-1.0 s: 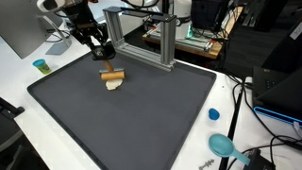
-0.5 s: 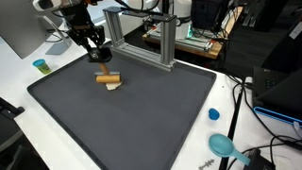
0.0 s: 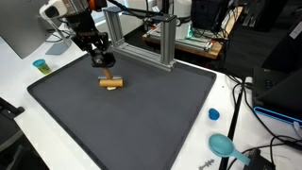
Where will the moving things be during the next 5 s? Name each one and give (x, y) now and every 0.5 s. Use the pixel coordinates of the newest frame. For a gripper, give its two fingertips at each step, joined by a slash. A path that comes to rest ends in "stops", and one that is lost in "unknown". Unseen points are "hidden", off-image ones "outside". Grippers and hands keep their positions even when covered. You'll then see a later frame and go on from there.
wooden dough roller with black mount: (107, 72) (108, 72) (109, 62) (109, 52) (109, 42) (120, 21) (133, 17) (141, 17) (148, 21) (144, 23) (144, 20)
gripper: (96, 59)/(105, 59) (99, 58)/(108, 59) (101, 54)/(109, 55) (106, 51)/(114, 52) (97, 26)/(104, 25) outside outside outside outside/(150, 0) (138, 6)/(145, 7) (138, 0)/(146, 1)

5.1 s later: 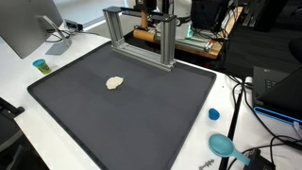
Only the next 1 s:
wooden dough roller with black mount: (144, 19) (151, 21) (152, 22)
gripper: outside/(147, 0) (145, 2)/(153, 3) (146, 4)/(156, 4)

